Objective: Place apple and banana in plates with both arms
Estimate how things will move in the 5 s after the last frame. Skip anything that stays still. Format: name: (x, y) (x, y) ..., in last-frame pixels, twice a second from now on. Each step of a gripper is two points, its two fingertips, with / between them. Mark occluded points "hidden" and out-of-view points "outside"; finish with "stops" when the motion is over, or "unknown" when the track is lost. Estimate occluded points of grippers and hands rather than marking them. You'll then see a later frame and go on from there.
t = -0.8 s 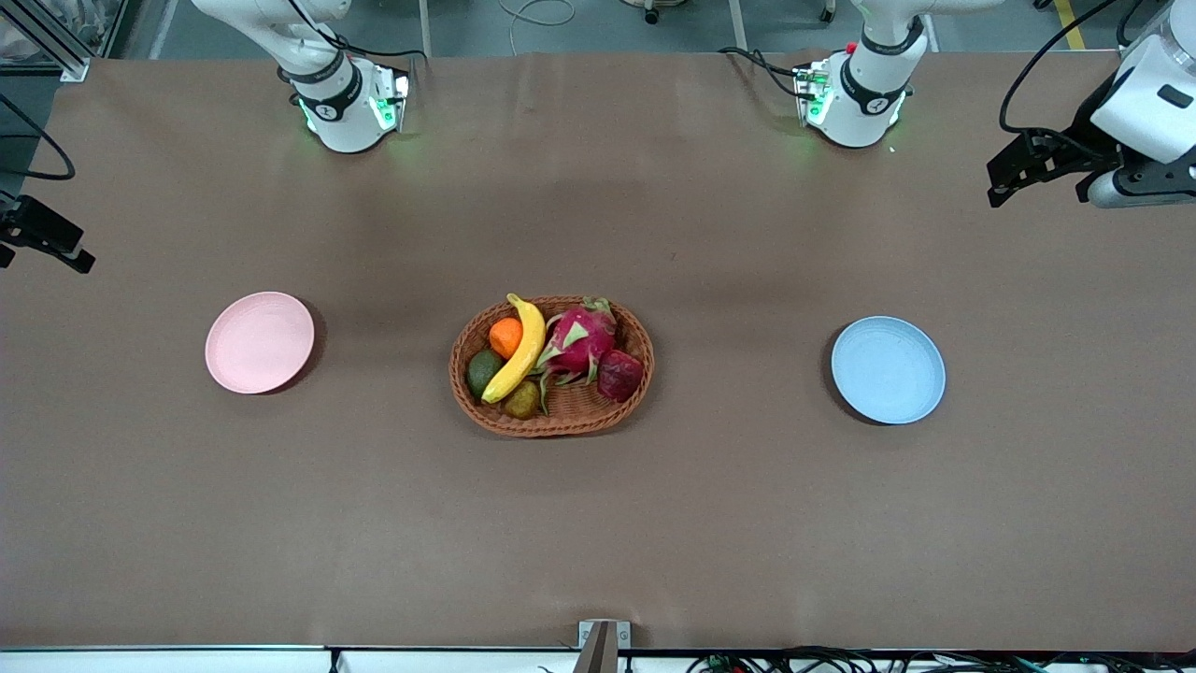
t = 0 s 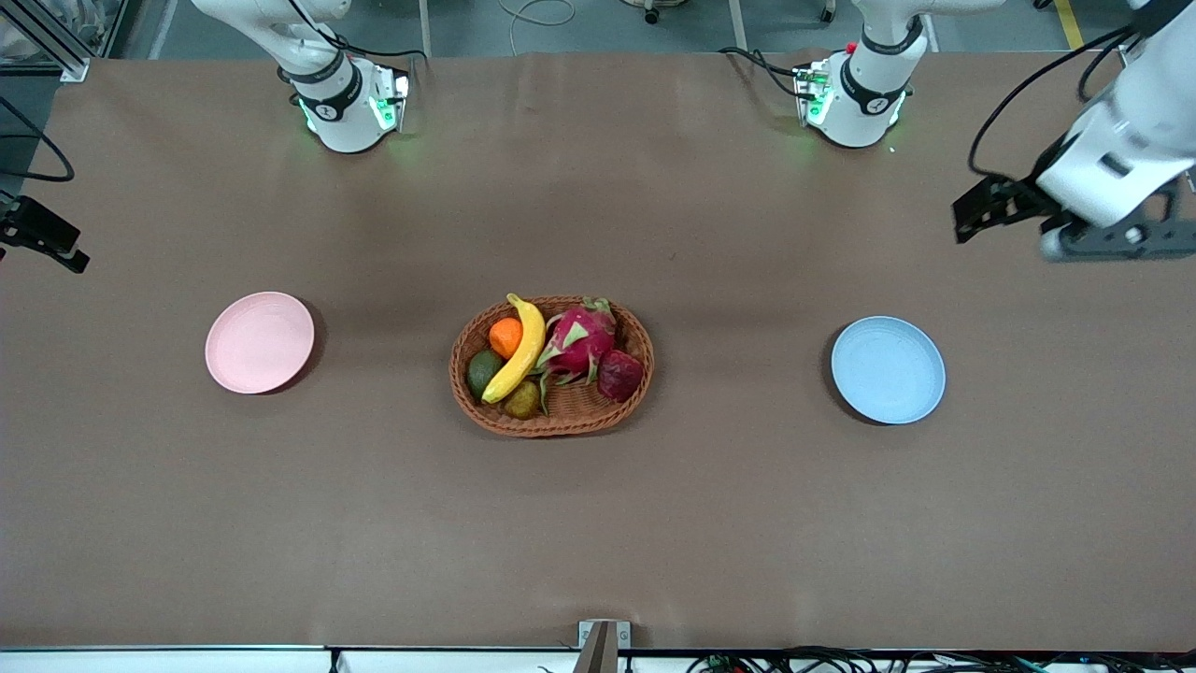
dark red apple: (620, 376) (620, 376) (620, 376) (620, 376) (620, 376) (620, 376) (620, 376) (712, 367) (816, 358) (878, 353) (900, 353)
robot's left gripper: (961, 237)/(1041, 234) (807, 318)/(872, 305) (694, 369)/(743, 340) (637, 390)/(669, 350) (617, 396)/(640, 354) (612, 395)/(634, 357) (613, 399)/(633, 363) (696, 385)/(724, 346) (831, 377)/(869, 344) (883, 372)/(921, 348) (891, 367)/(927, 346)
robot's right gripper: (4, 261)/(83, 267) (34, 277)/(110, 281) (195, 354)/(260, 348) (355, 361)/(413, 368) (427, 365)/(478, 381) (471, 360)/(516, 381) (488, 357)/(524, 377) (497, 355)/(528, 374) (502, 356)/(528, 372) (508, 359)/(533, 377) (513, 364)/(532, 378)

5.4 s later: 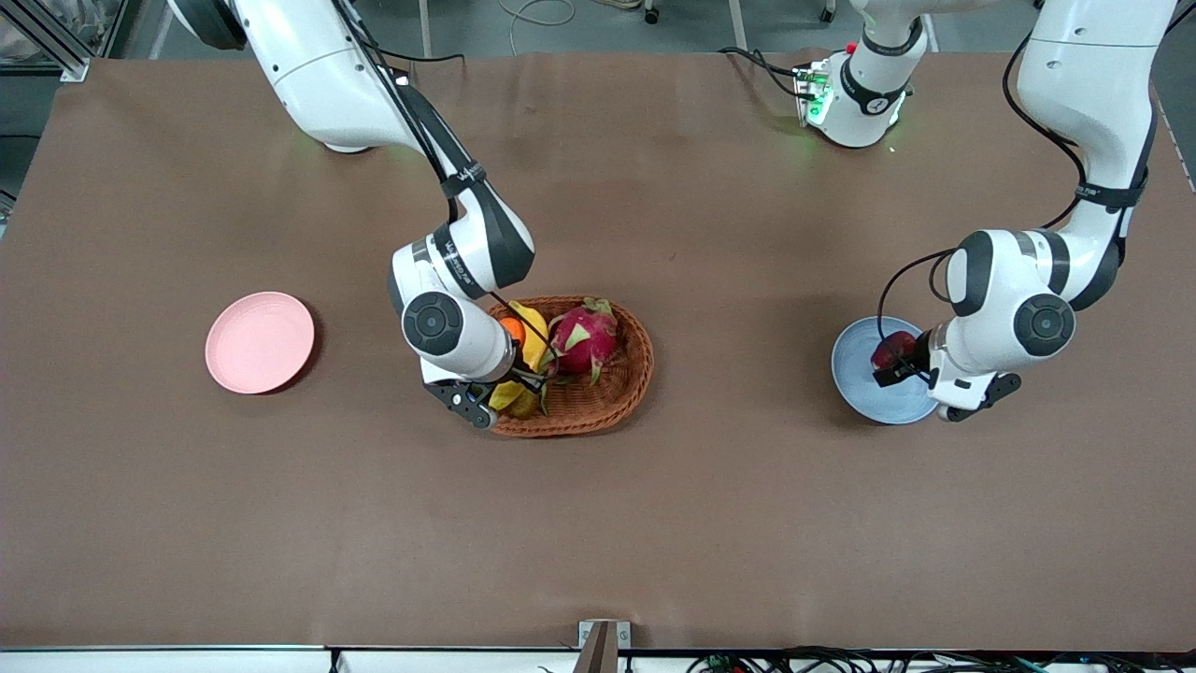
yellow banana: (525, 353) (499, 341) (418, 339) (323, 341) (228, 344) (235, 333) (243, 328) (251, 331) (259, 336) stops
robot's left gripper: (886, 371)/(928, 347) (922, 382)/(971, 355) (989, 367)/(1052, 343) (1031, 275)/(1110, 260) (994, 217)/(1078, 210) (986, 214)/(1068, 209) (985, 215)/(1067, 210) (987, 216)/(1069, 210) stops
robot's right gripper: (515, 366)/(531, 377) (500, 351)/(518, 362) (371, 366)/(390, 376) (239, 377)/(260, 383) (219, 354)/(239, 357) (231, 339)/(251, 341) (240, 333)/(259, 336) (250, 344)/(269, 347) (239, 336)/(274, 342) (112, 333)/(173, 344) (7, 331)/(83, 344)

